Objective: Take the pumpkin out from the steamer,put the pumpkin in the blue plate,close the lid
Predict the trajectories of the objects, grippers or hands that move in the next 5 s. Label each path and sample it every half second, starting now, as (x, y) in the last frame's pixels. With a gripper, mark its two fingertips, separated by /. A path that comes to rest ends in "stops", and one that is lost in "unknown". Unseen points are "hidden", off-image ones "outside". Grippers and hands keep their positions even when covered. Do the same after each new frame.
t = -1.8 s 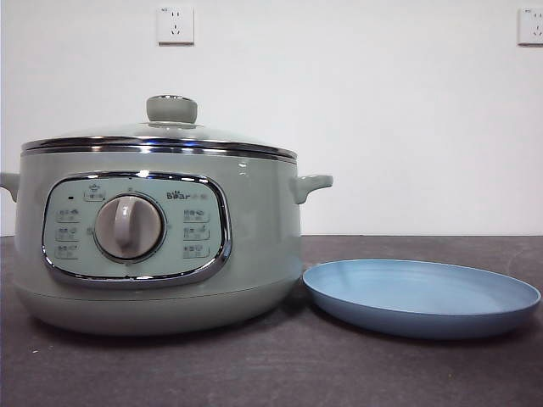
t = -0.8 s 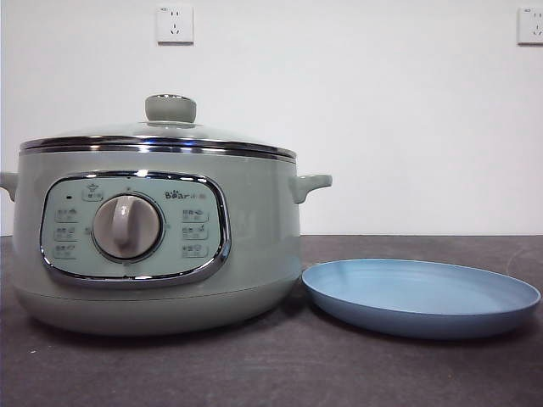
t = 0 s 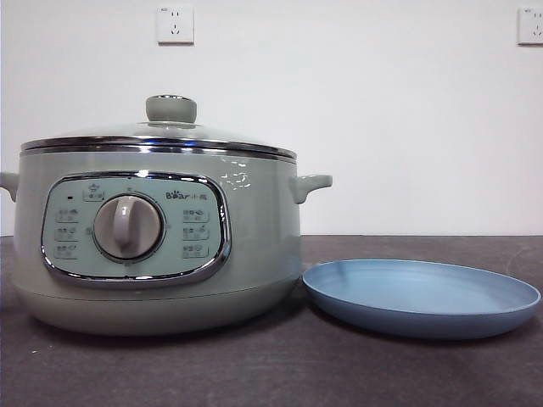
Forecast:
glass steamer lid with knob: (160, 134) (160, 134) (160, 134) (160, 134) (160, 134) (160, 134) (159, 132) (144, 99) (106, 12) hidden hidden
left gripper: outside outside outside (85, 15)/(126, 0) (160, 78)/(208, 53) (159, 103)/(204, 90) (157, 120)/(200, 118) (153, 109)/(194, 107) outside outside outside
right gripper: outside outside (501, 0)/(534, 7) outside outside outside (450, 0)/(487, 4) outside (376, 6)/(420, 63) (236, 54)/(299, 98) (156, 156)/(228, 172)

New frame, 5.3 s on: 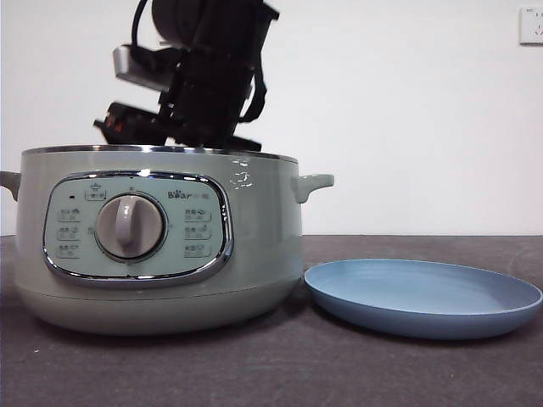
glass steamer lid with knob: hidden hidden hidden hidden hidden hidden (131, 70) (159, 124) (159, 132) stops
small orange pumpkin: hidden hidden (413, 113) (412, 218) (422, 274) stops
left gripper: outside outside outside outside outside outside (124, 45)/(171, 43) (157, 109)/(199, 109) (157, 121)/(200, 119) (153, 123)/(202, 118) (148, 120)/(206, 108)
right gripper: (146, 224)/(214, 232) (217, 195)/(286, 194) (344, 137)/(424, 123) (368, 228)/(447, 216) (378, 284)/(459, 269) (377, 196)/(460, 201) (392, 100)/(475, 116) (394, 95)/(477, 114) (399, 98)/(482, 114) (399, 98)/(482, 115) (387, 53)/(464, 66)

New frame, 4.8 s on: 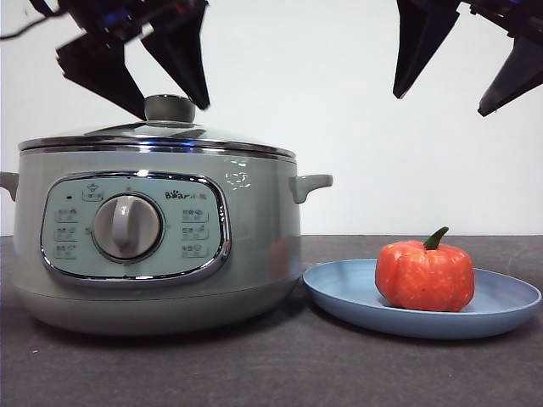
right gripper: (399, 98)/(482, 115) (373, 0)/(442, 7) outside outside outside outside outside outside outside outside outside

